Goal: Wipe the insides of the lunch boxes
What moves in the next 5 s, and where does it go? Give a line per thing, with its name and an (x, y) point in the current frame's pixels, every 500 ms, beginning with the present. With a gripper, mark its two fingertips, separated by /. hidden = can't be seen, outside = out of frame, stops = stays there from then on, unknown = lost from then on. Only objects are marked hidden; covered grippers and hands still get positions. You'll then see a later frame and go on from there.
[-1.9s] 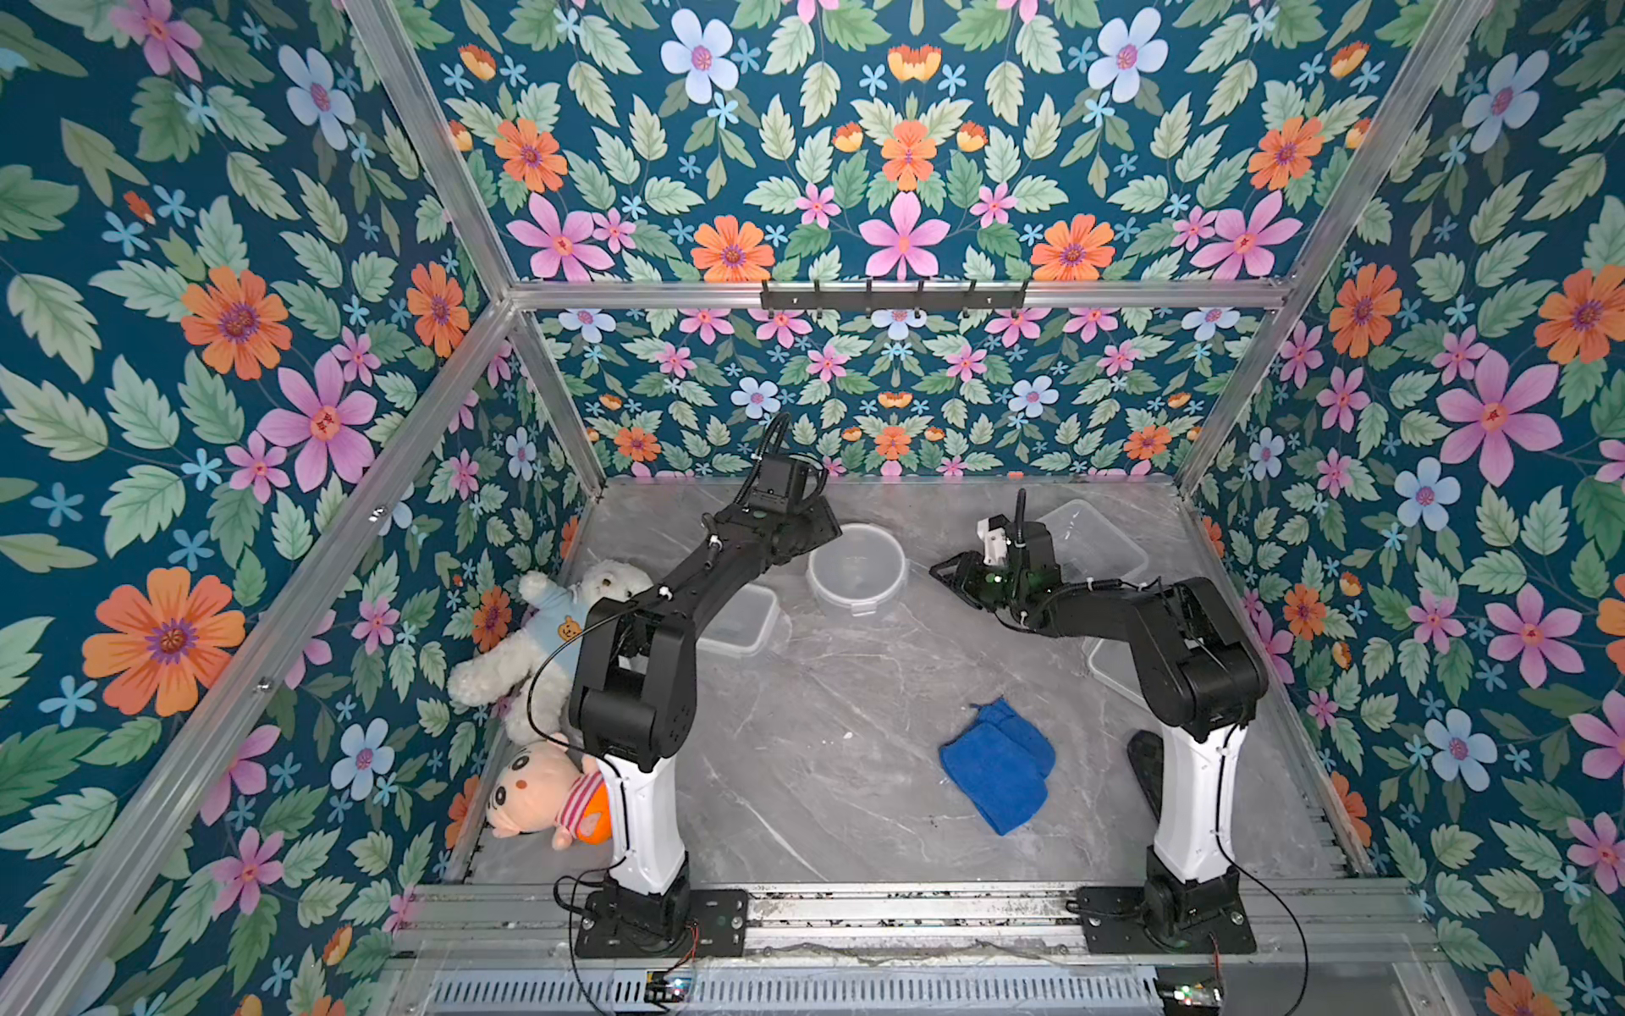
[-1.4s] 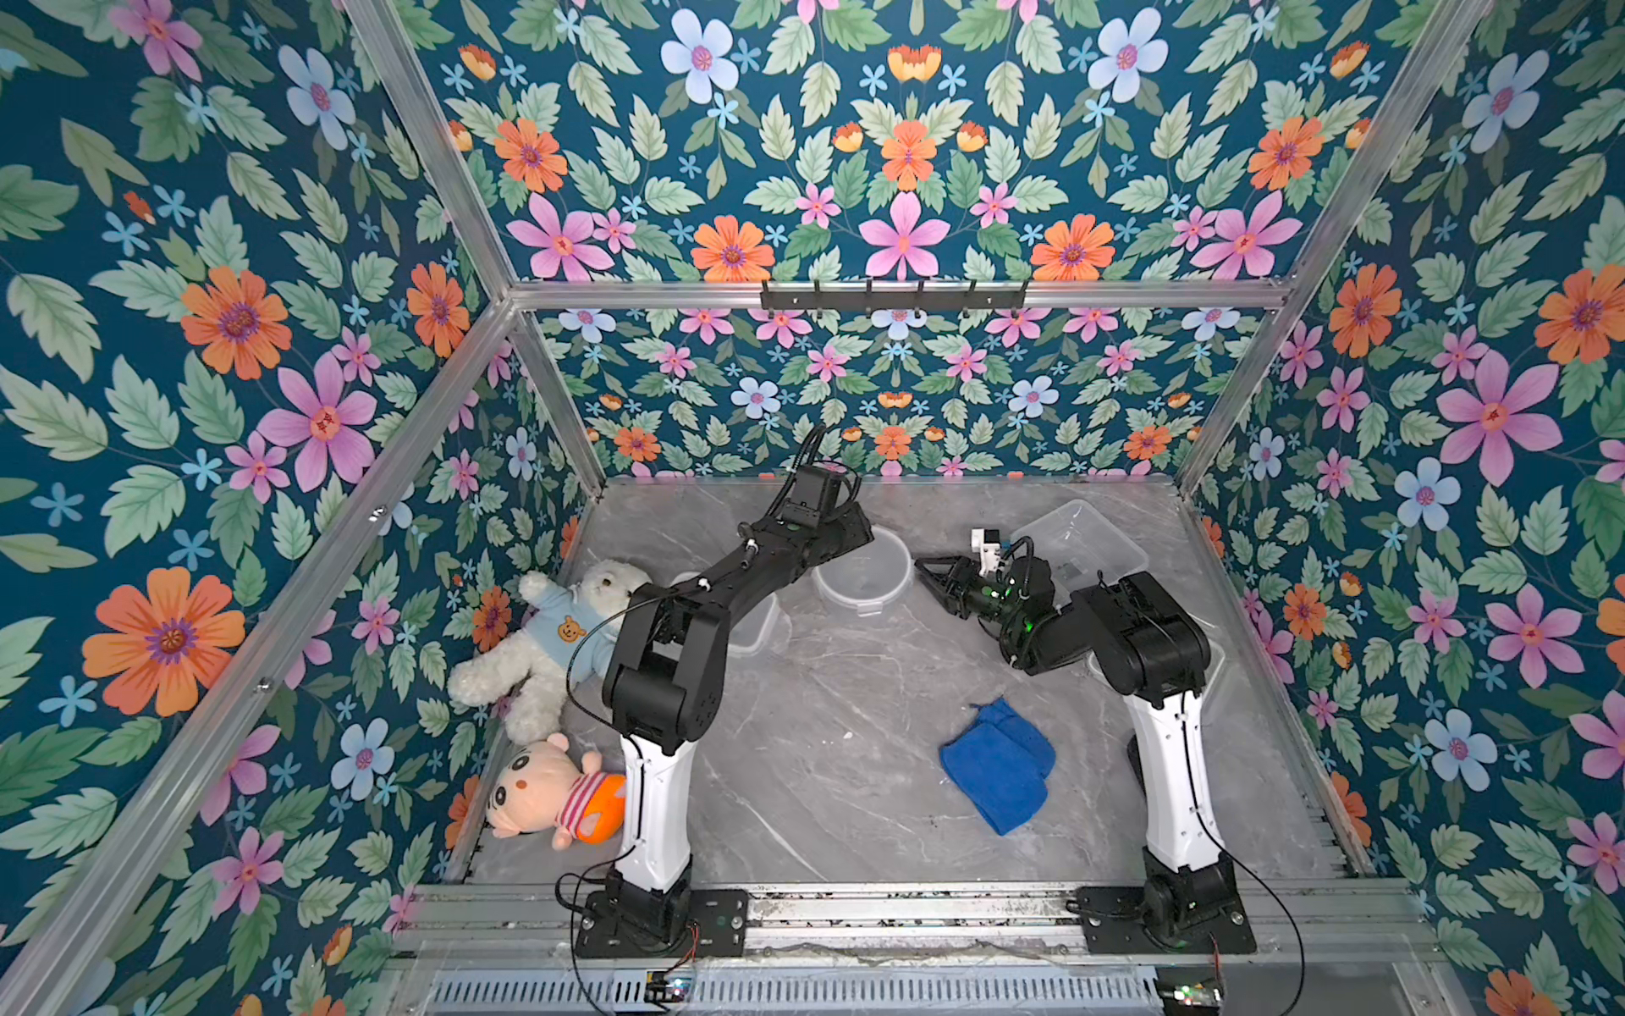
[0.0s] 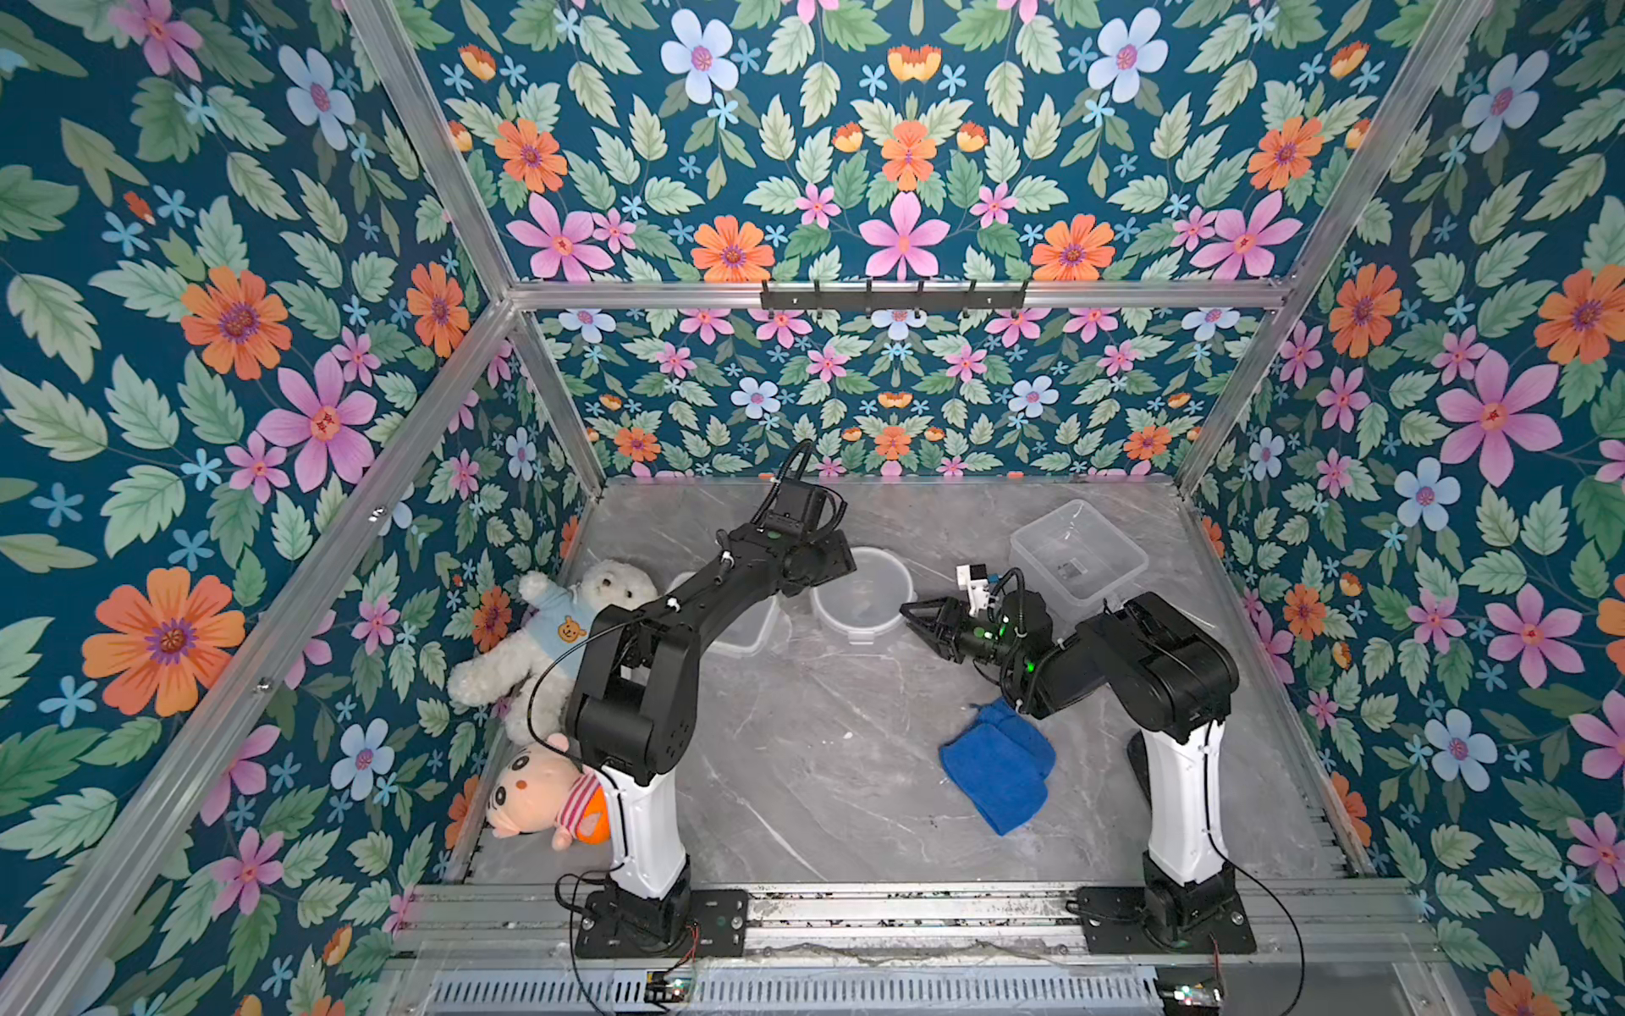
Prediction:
round clear lunch box: (863, 597) (863, 574) (865, 567) (872, 571) (876, 571) (878, 571) (863, 569) (857, 567) (856, 566) (859, 562) (864, 555)
round clear lid: (861, 587) (861, 564) (865, 557) (872, 561) (876, 561) (878, 561) (861, 559) (857, 557) (856, 556) (859, 552) (864, 545)
robot's left gripper: (811, 575)/(849, 559) (821, 576)/(855, 559) (826, 568)/(858, 551) (830, 562)/(863, 547) (821, 529)/(858, 514) (869, 557)/(898, 545) (880, 561)/(907, 549) (876, 538)/(906, 524) (799, 512)/(829, 494) (807, 561)/(838, 543) (824, 603)/(856, 587)
robot's right gripper: (903, 608)/(908, 620) (901, 572)/(906, 582) (908, 562)/(912, 571) (911, 573)/(918, 583) (918, 572)/(925, 584) (923, 571)/(928, 584) (929, 574)/(930, 577) (923, 566)/(924, 566) (902, 605)/(902, 605) (913, 569)/(913, 569) (904, 529)/(905, 529)

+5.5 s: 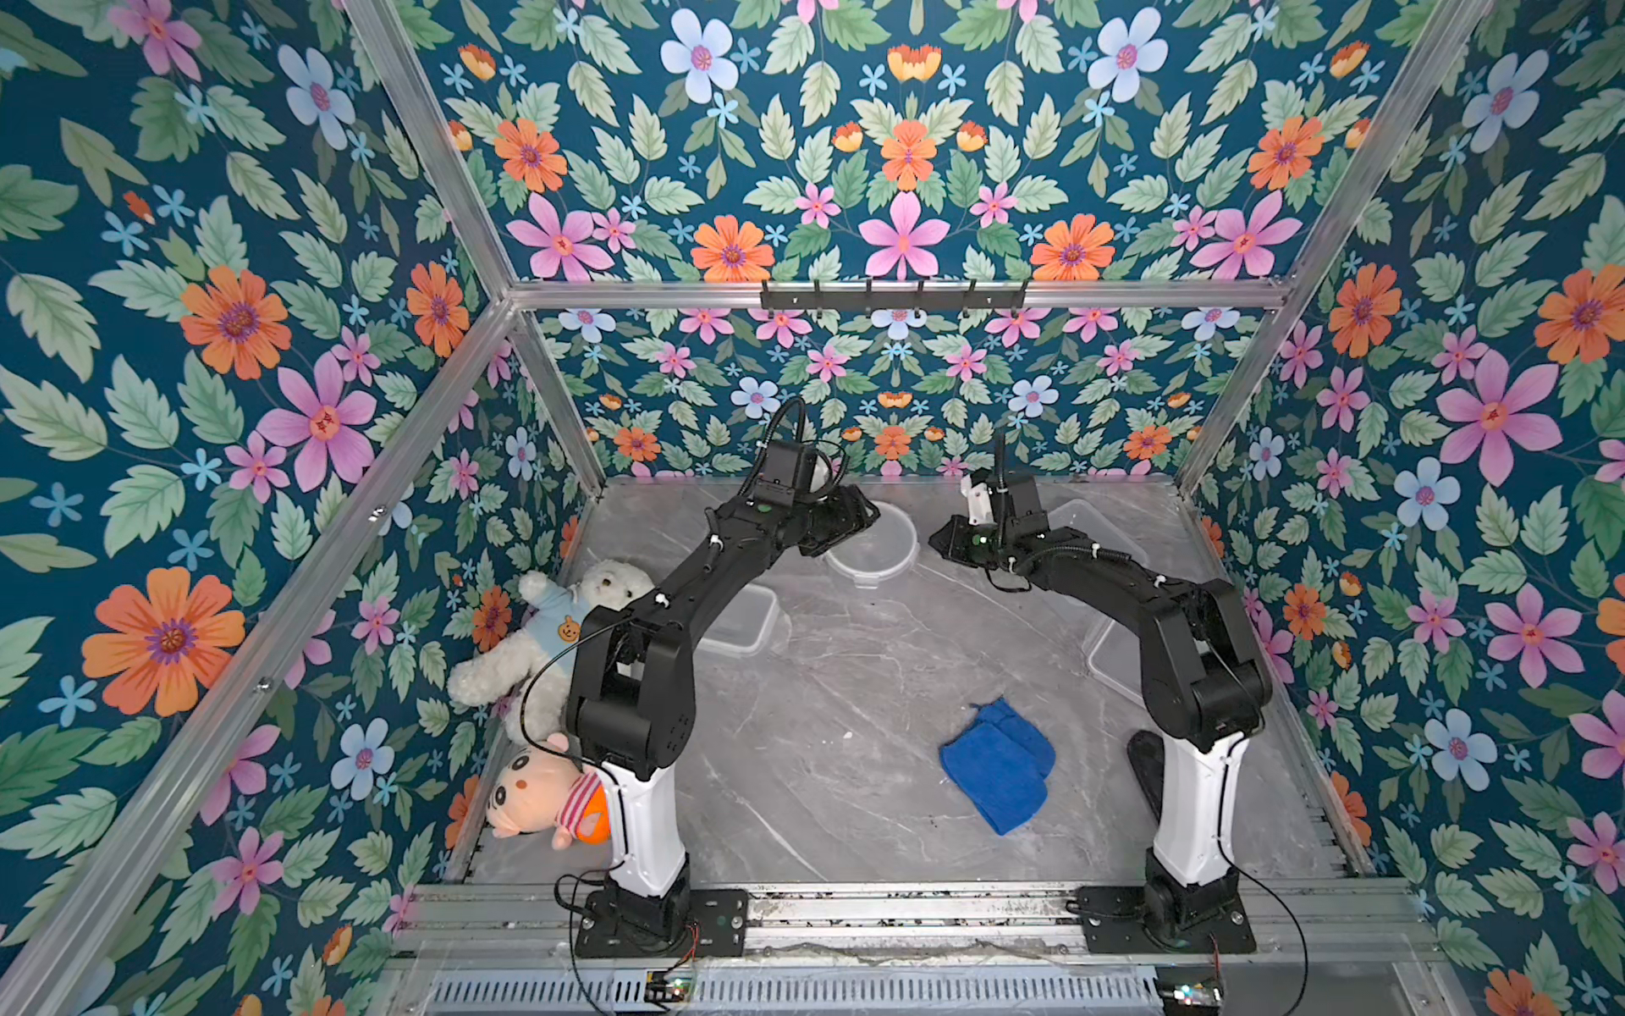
round clear lunch box: (868, 549) (868, 546) (866, 536) (863, 533) (838, 537) (825, 538) (825, 538) (825, 538) (818, 538) stops
round clear lid: (868, 538) (868, 536) (866, 526) (863, 523) (838, 528) (825, 531) (825, 531) (825, 531) (817, 530) stops
robot's left gripper: (847, 532)/(879, 514) (828, 491)/(859, 474) (825, 546)/(857, 531) (810, 511)/(846, 495) (816, 499)/(849, 482) (815, 503)/(845, 486) (817, 520)/(845, 505) (821, 518)/(847, 503) (826, 521)/(851, 508) (818, 487)/(847, 469) (759, 508)/(789, 490)
robot's right gripper: (931, 540)/(936, 542) (916, 575)/(916, 575) (914, 554)/(915, 554) (941, 549)/(942, 549) (893, 537)/(897, 538) (904, 541)/(915, 548) (881, 518)/(889, 530) (867, 521)/(872, 534) (874, 525)/(874, 527) (869, 531)/(869, 532) (845, 562)/(845, 562)

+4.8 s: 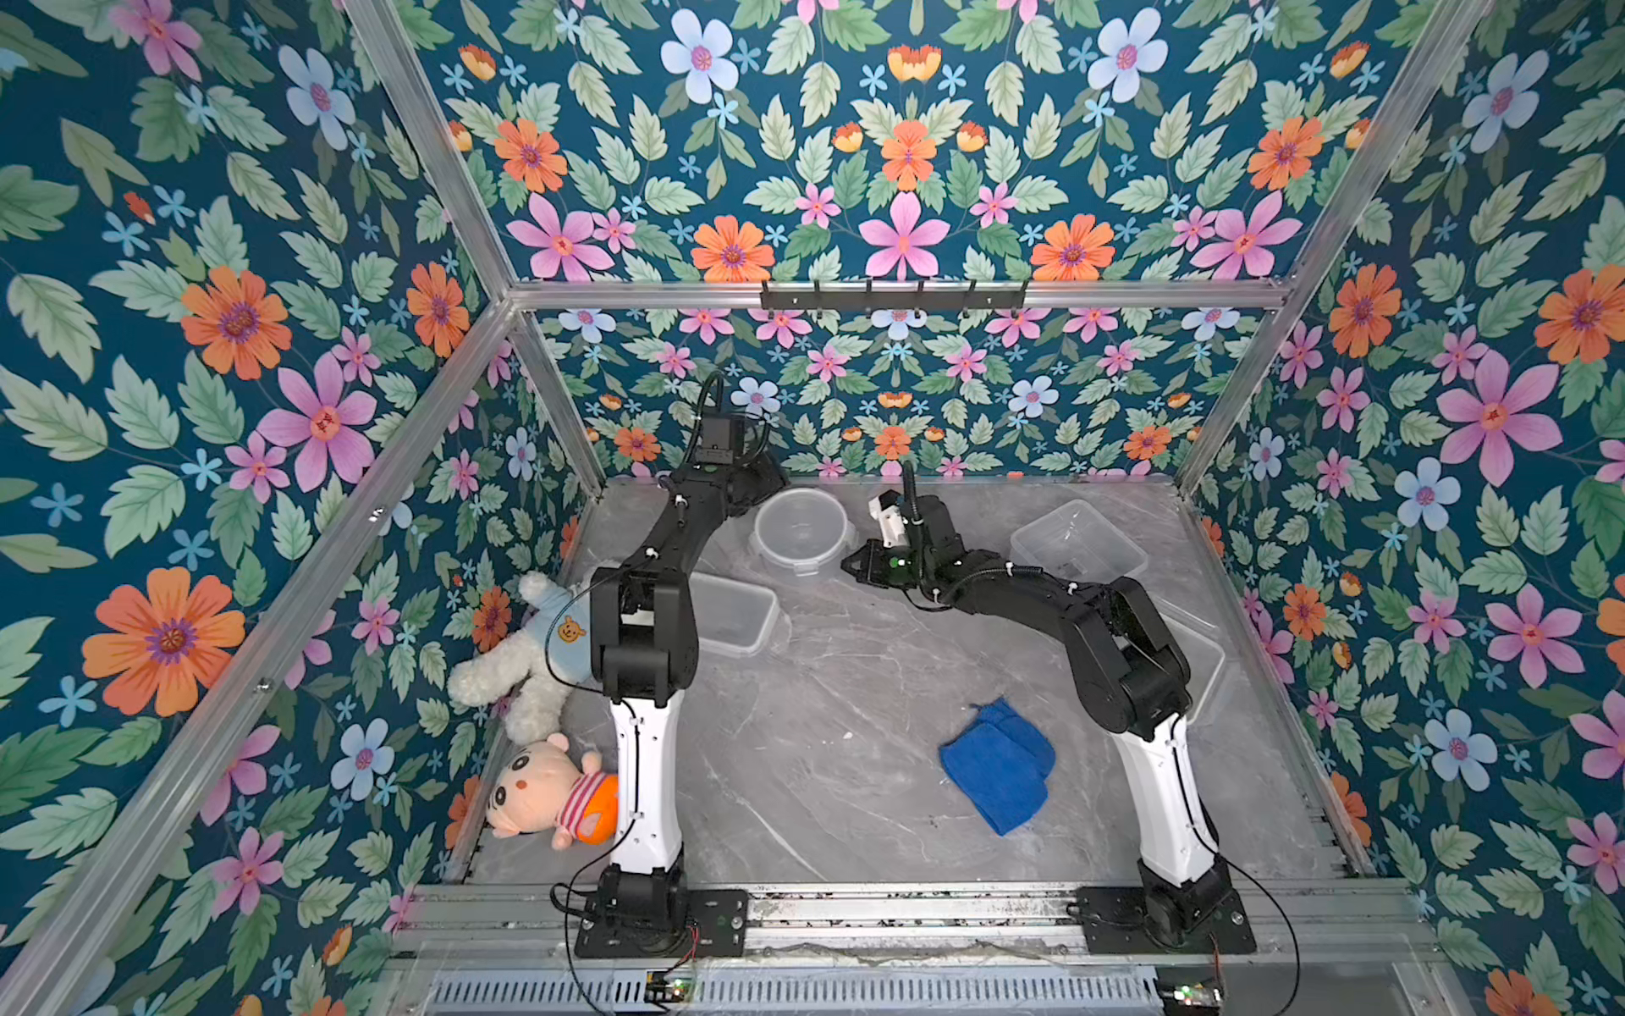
round clear lunch box: (802, 536) (824, 540) (846, 543) (863, 546) (863, 549) (860, 551) (855, 550) (849, 548) stops
round clear lid: (800, 526) (822, 529) (845, 533) (863, 536) (863, 539) (860, 541) (855, 540) (849, 538) stops
robot's left gripper: (760, 490)/(789, 471) (770, 535)/(799, 517) (810, 576)/(841, 558) (820, 558)/(852, 538) (837, 524)/(863, 505) stops
robot's right gripper: (844, 562)/(844, 562) (861, 551)/(861, 551) (890, 525)/(890, 525) (921, 545)/(926, 548) (923, 549)/(932, 561) (907, 546)/(911, 559) (901, 555)/(902, 561) (903, 547)/(905, 555) (881, 551)/(885, 563) stops

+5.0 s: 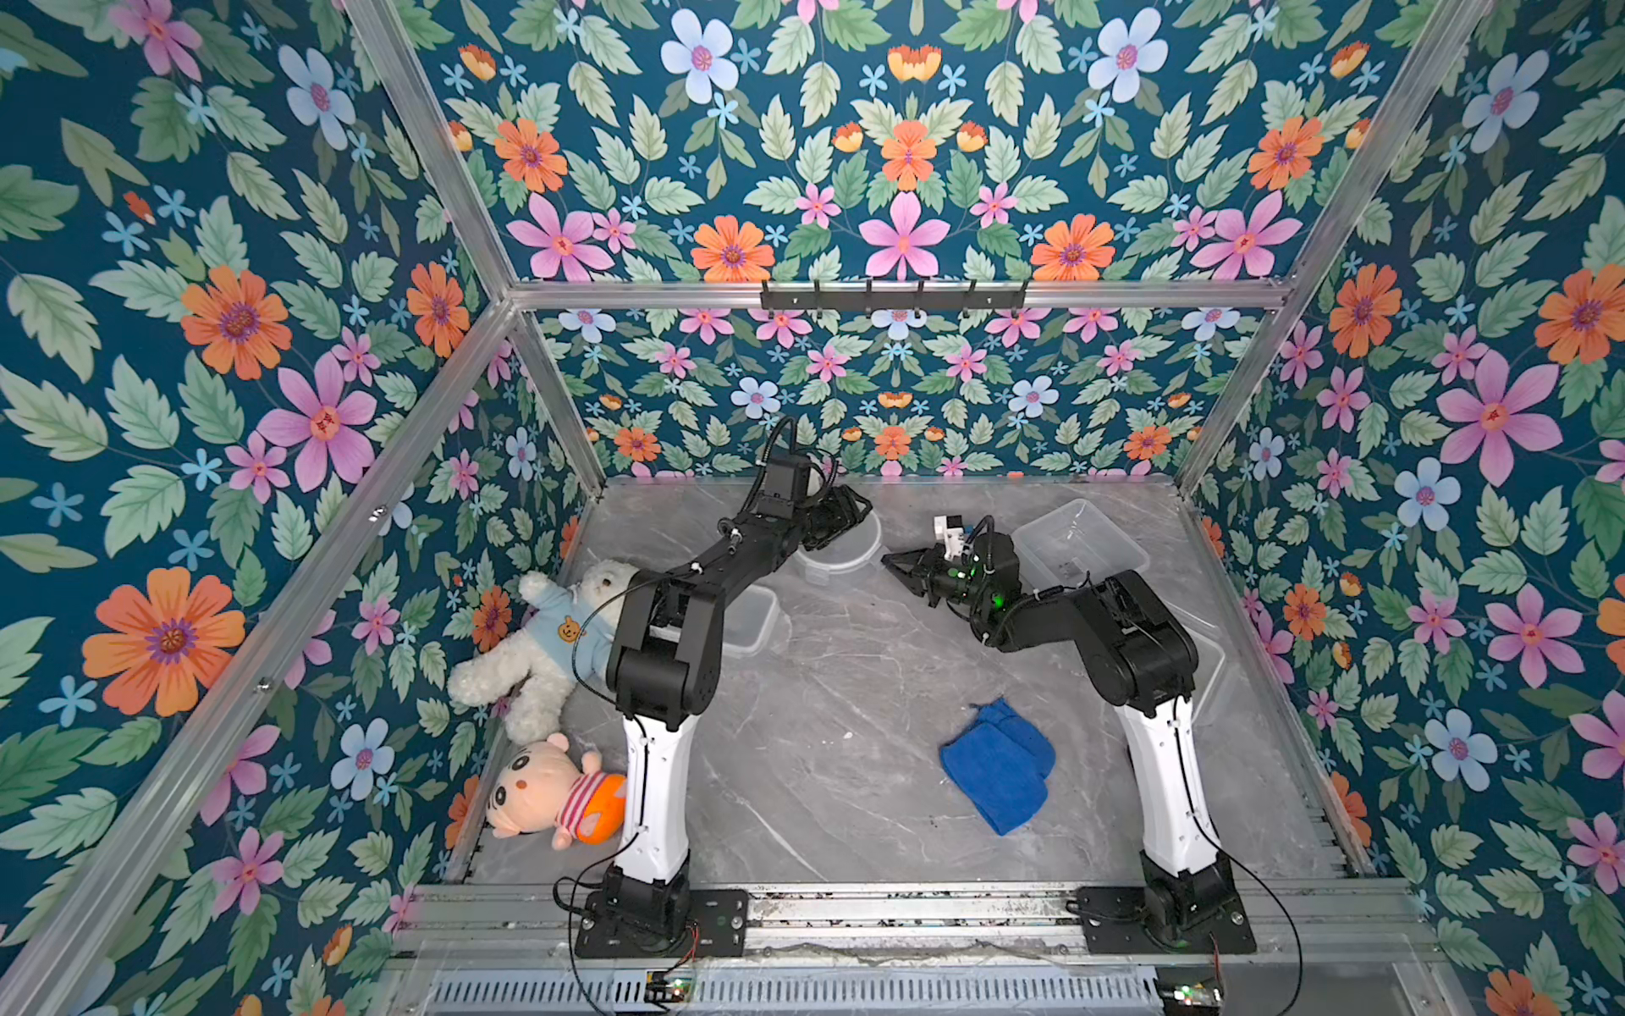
round clear lunch box: (840, 546) (885, 548) (911, 549) (911, 549) (911, 549) (911, 549) (911, 549) (911, 549) (913, 548) (916, 544) (924, 558)
round clear lid: (838, 536) (830, 525) (827, 578) (830, 703) (828, 760) stops
blue cloth: (998, 765) (998, 765) (998, 765) (998, 765) (998, 765) (998, 765) (997, 766) (993, 756) (971, 661) (927, 542) (929, 556)
robot's left gripper: (844, 524)/(868, 508) (813, 482)/(843, 457) (768, 487)/(800, 459) (745, 517)/(778, 487) (731, 526)/(765, 496) (749, 536)/(781, 506) (830, 535)/(864, 512) (847, 545)/(882, 526) (847, 561)/(882, 546) (871, 561)/(890, 553) (887, 570)/(897, 567)
robot's right gripper: (884, 557)/(884, 558) (872, 506)/(872, 506) (840, 549)/(840, 549) (846, 726)/(846, 726) (786, 769)/(787, 769) (835, 743)/(860, 729) (985, 760)/(1034, 751) (986, 768)/(1005, 767) (986, 632)/(989, 633) (925, 535)/(928, 535) (906, 566)/(909, 566)

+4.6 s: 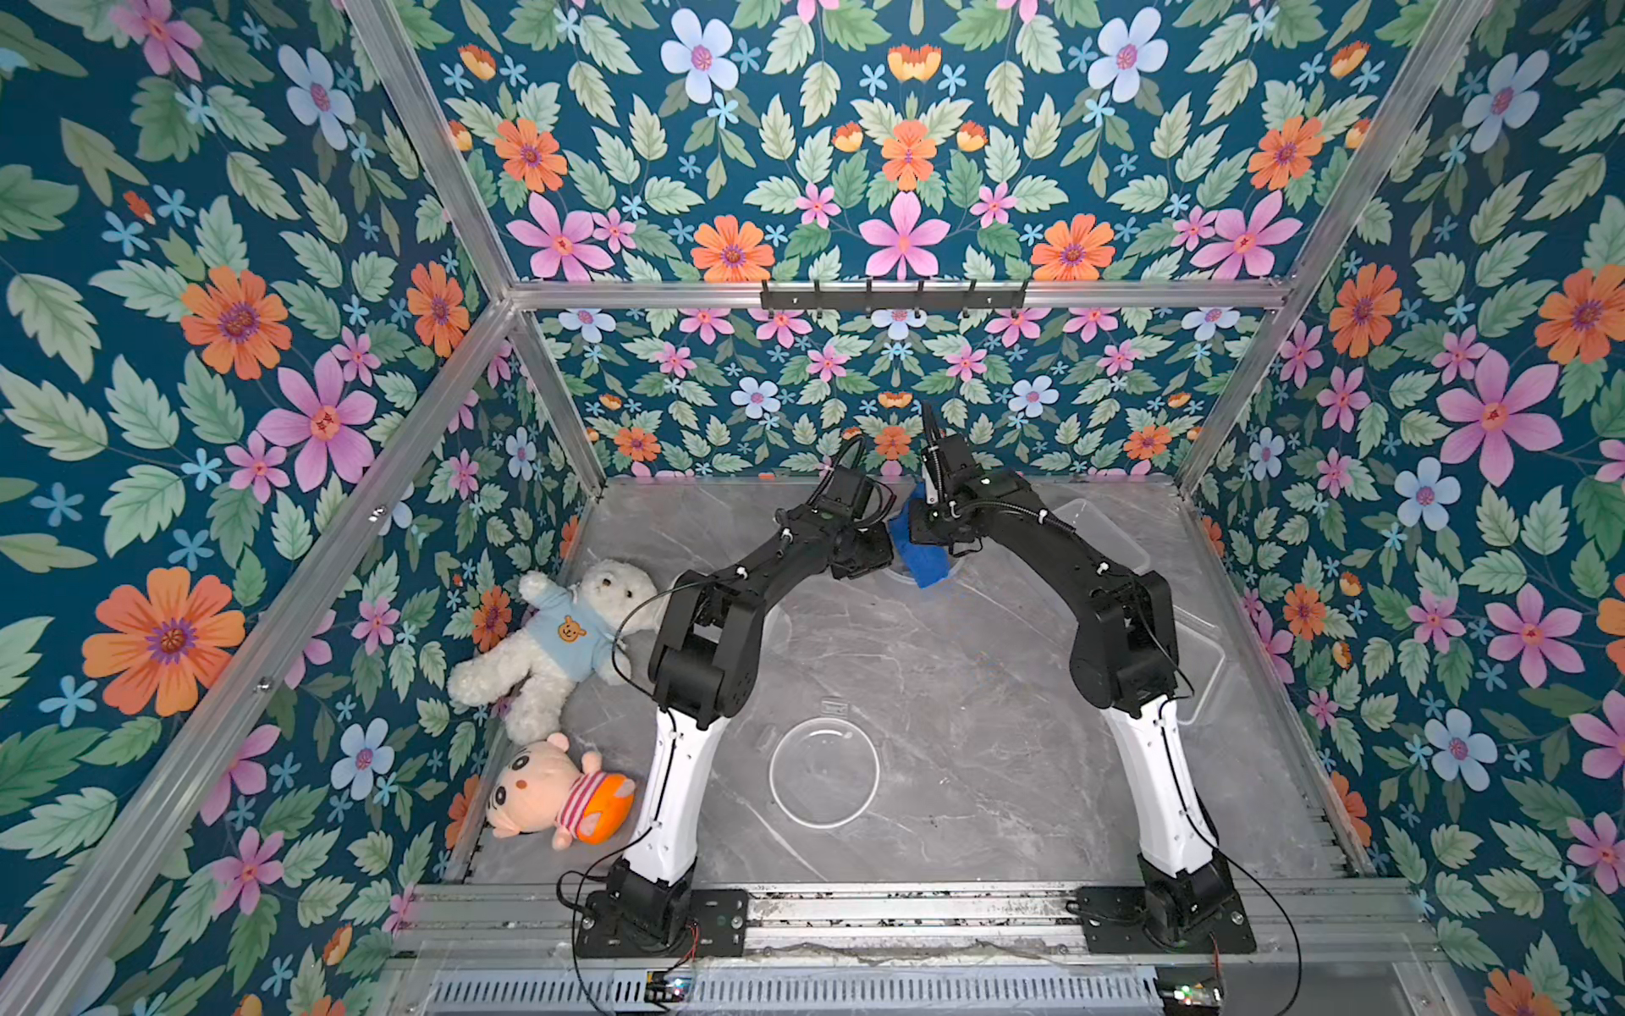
round clear lunch box: (917, 544) (926, 561) (934, 579) (933, 576) (937, 585) (943, 596) (943, 593) (944, 592) (939, 588) (941, 595) (940, 579)
blue cloth: (919, 538) (932, 560) (945, 582) (932, 575) (934, 585) (941, 596) (936, 595) (951, 594) (926, 590) (945, 601) (928, 572)
robot's right gripper: (920, 531)/(922, 531) (902, 581)/(905, 580) (955, 589)/(958, 589) (920, 562)/(923, 562) (916, 601)/(919, 601) (930, 603)/(950, 602) (918, 600)/(920, 600) (959, 605)/(962, 605) (908, 579)/(910, 579) (943, 616)/(945, 616) (933, 561)/(935, 561)

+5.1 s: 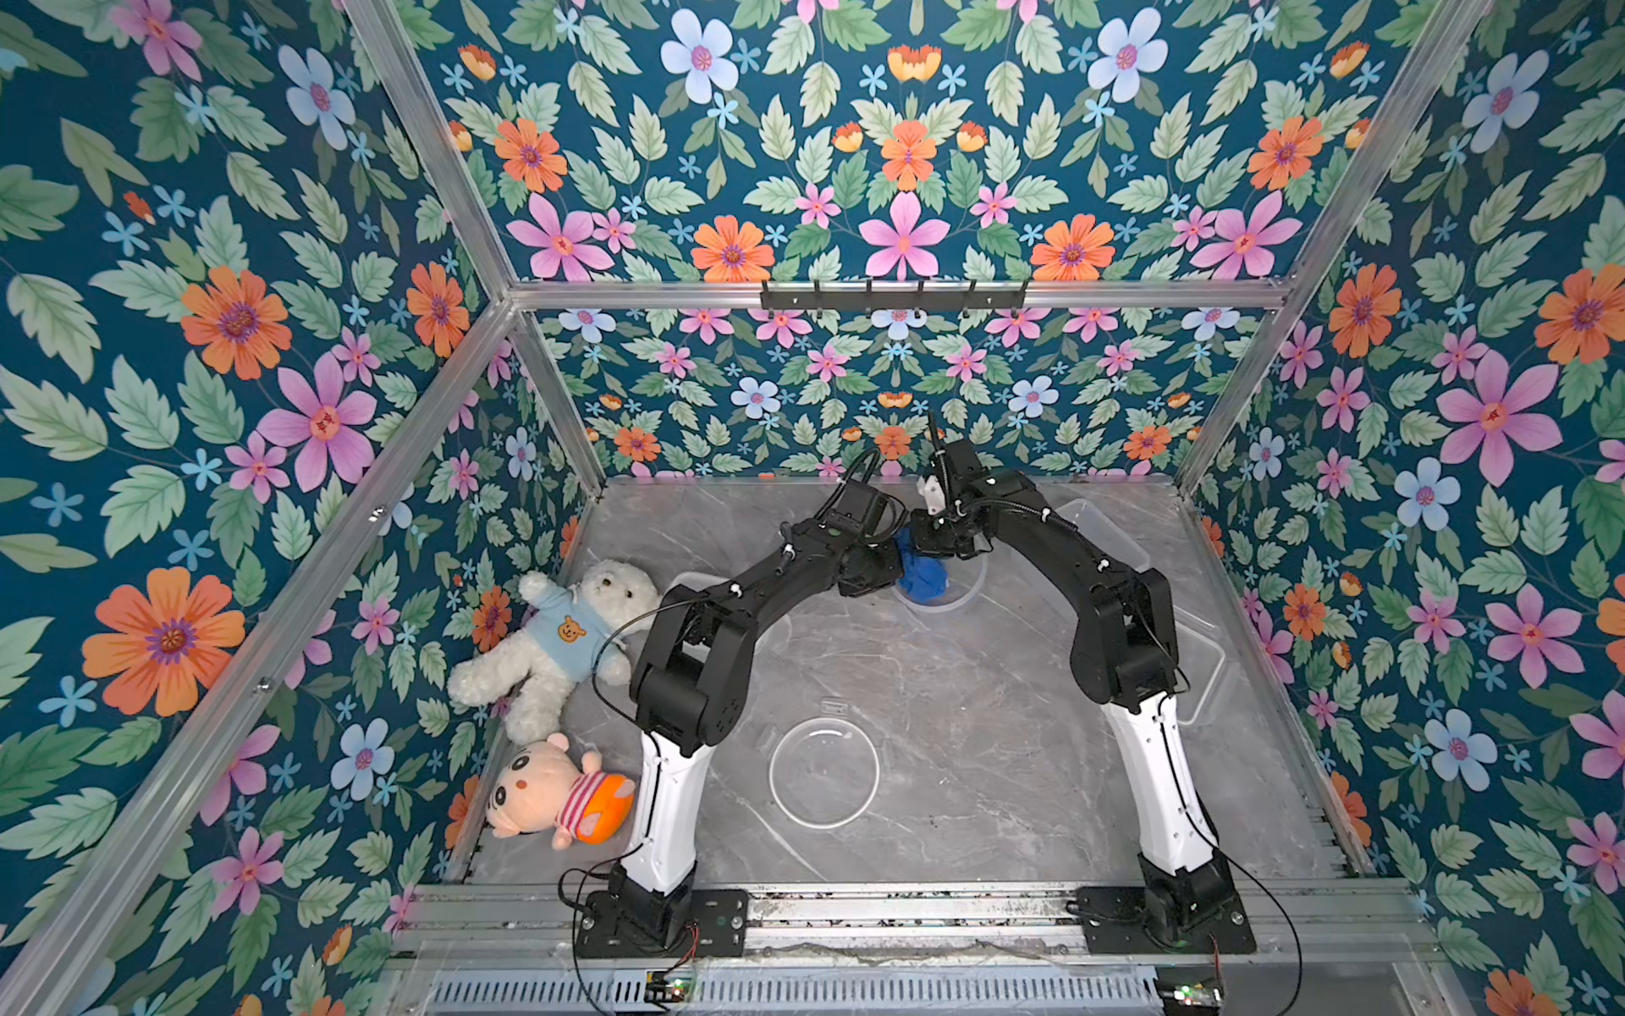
blue cloth: (922, 564) (930, 585) (950, 590) (941, 594) (939, 587) (929, 580) (952, 603) (959, 595) (945, 597) (972, 599) (934, 587)
robot's right gripper: (912, 550)/(914, 550) (918, 606)/(921, 606) (974, 589)/(977, 589) (951, 573)/(954, 572) (934, 585)/(936, 585) (923, 554)/(926, 554) (945, 605)/(948, 606) (992, 578)/(995, 577) (928, 597)/(931, 597) (986, 594)/(989, 593) (915, 578)/(917, 578)

